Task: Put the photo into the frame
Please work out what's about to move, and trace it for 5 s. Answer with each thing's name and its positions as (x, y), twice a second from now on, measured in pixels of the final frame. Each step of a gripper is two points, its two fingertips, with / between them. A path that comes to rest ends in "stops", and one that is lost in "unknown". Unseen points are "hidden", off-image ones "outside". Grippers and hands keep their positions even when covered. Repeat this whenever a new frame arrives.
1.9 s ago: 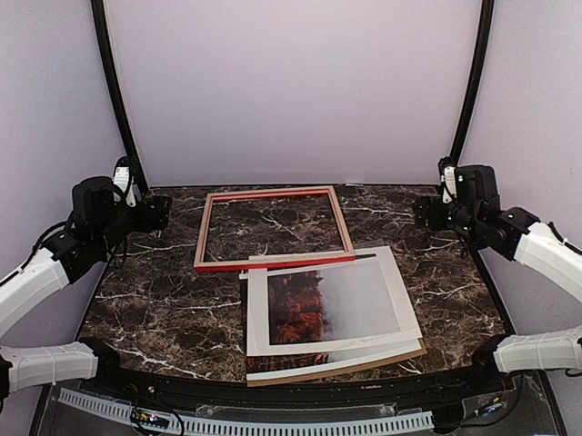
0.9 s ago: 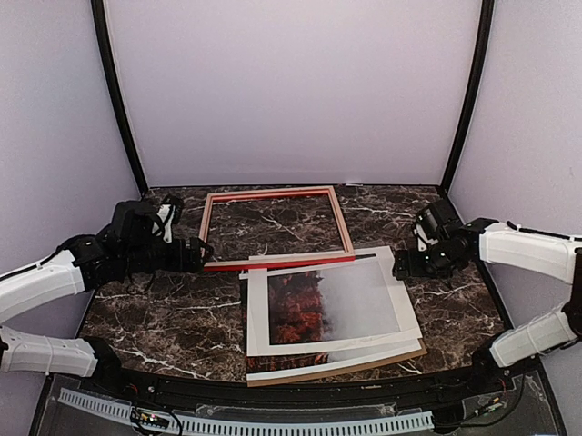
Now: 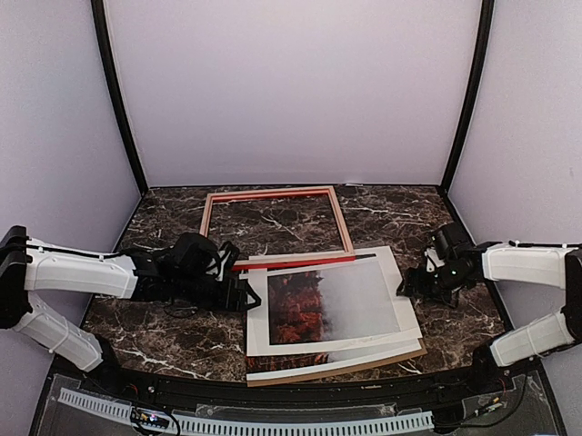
robot's left gripper: (237, 303)/(260, 302) (251, 317)/(273, 316) stops

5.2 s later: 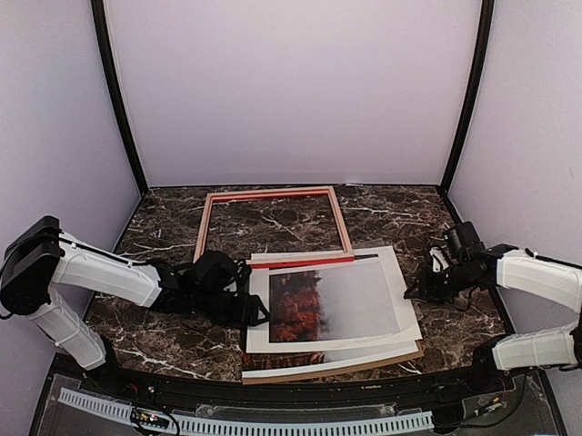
clear plastic sheet: (326, 294) (324, 299) (321, 302) (317, 304) (319, 304) (322, 305) (324, 306) (326, 306) (324, 307) stops
brown backing board: (324, 318) (320, 320) (316, 322) (316, 322) stops
robot's right gripper: (405, 295)/(412, 298) (404, 308)/(411, 311) (401, 320)/(407, 322) (394, 321)/(397, 323) (396, 317)/(405, 321) (402, 312)/(416, 319) (405, 315)/(417, 320) (409, 314)/(417, 317) (407, 314)/(413, 317) (404, 316)/(409, 318) (400, 316)/(408, 319)

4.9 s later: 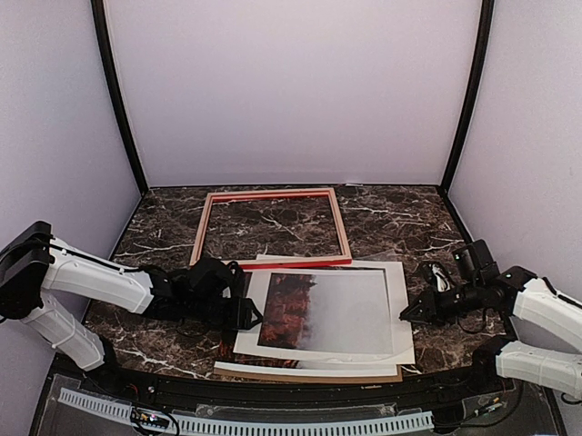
robot's right gripper: (401, 316)/(407, 318) (400, 314)/(409, 318) (401, 305)/(407, 311) (406, 320)/(413, 326) (402, 330)/(408, 335) (398, 334)/(404, 338) (401, 328)/(406, 332) (401, 321)/(405, 326) (401, 320)/(405, 326) (401, 321)/(405, 328) (398, 320)/(400, 323)

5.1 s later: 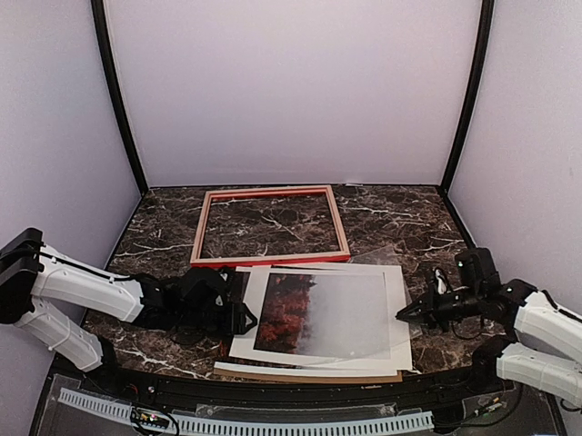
red wooden picture frame: (269, 223) (274, 222) (274, 220) (275, 218) (275, 218) (271, 223) (248, 235) (254, 248) (265, 254) stops
clear plastic sheet: (324, 304) (342, 287) (361, 251) (377, 211) (379, 163) (361, 160) (349, 164) (337, 169) (324, 170) (309, 167) (249, 188)
red forest photo: (311, 319) (311, 319) (311, 319) (311, 319) (311, 319) (311, 320) (312, 328) (315, 337) (316, 342) stops
robot's left gripper: (235, 326)/(255, 325) (217, 312)/(245, 314) (209, 262)/(237, 264) (231, 249)/(254, 262) (244, 250)/(258, 264) (246, 259)/(250, 265) (230, 276)/(233, 280) (234, 295)/(236, 300) (235, 288)/(240, 303) (204, 248)/(227, 273) (135, 235)/(165, 228)
robot's right gripper: (399, 316)/(400, 316) (416, 292)/(417, 292) (420, 256)/(421, 257) (413, 185)/(414, 185) (418, 134)/(418, 135) (401, 136)/(402, 137) (390, 142)/(390, 142) (374, 150)/(374, 151) (359, 156)/(359, 157) (340, 144)/(341, 145) (259, 159)/(259, 159)

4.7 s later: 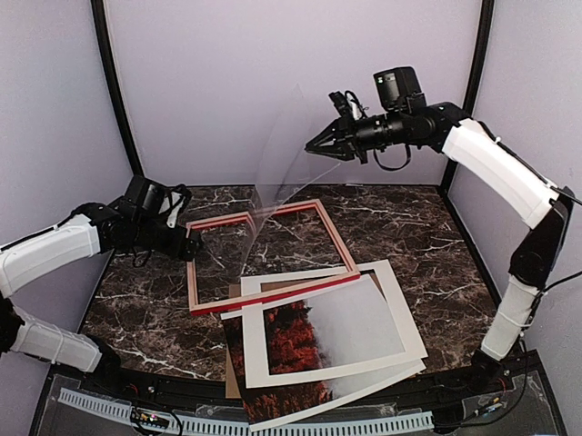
clear plastic sheet: (284, 177) (217, 198) (254, 244) (256, 245) (259, 244) stops
robot's left gripper: (171, 236)/(201, 245) (128, 239)/(157, 228) (135, 243)/(162, 232) (150, 251)/(176, 242) (155, 252)/(181, 244) stops
robot's right gripper: (306, 149)/(307, 149) (261, 174)/(262, 175) (309, 233)/(309, 233) (314, 235)/(314, 235) (317, 232)/(318, 232) (320, 233)/(320, 233) (322, 233)/(322, 233) stops

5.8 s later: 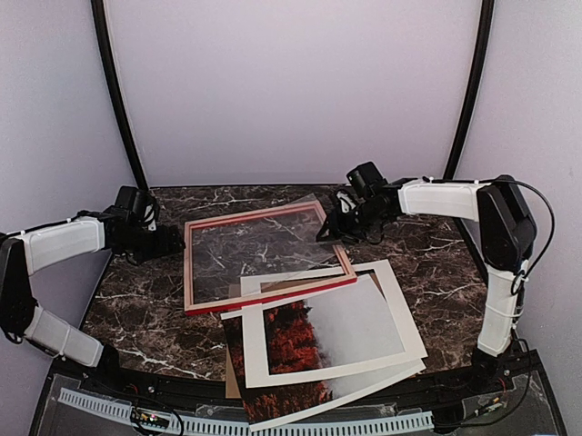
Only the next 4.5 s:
red wooden picture frame: (262, 254) (262, 254) (262, 254) (262, 254) (262, 254) (262, 254) (260, 250) (250, 238) stops
clear plastic sheet: (260, 249) (261, 252) (261, 253) (261, 253) (261, 253) (261, 252) (260, 248) (250, 236) stops
robot's left gripper: (159, 254)/(185, 246) (160, 256)/(186, 248) (163, 260)/(189, 252) (173, 264)/(194, 258) (178, 263)/(191, 259) (183, 259)/(191, 256) (185, 253)/(190, 251) (174, 242)/(194, 236) (168, 240)/(192, 232) (197, 257)/(222, 249)
robot's right gripper: (317, 239)/(328, 243) (320, 235)/(338, 238) (328, 236)/(348, 236) (335, 248)/(354, 247) (336, 248)/(349, 247) (338, 253)/(343, 253) (336, 249)/(341, 248) (322, 238)/(327, 238) (317, 234)/(323, 234) (334, 220)/(358, 220)

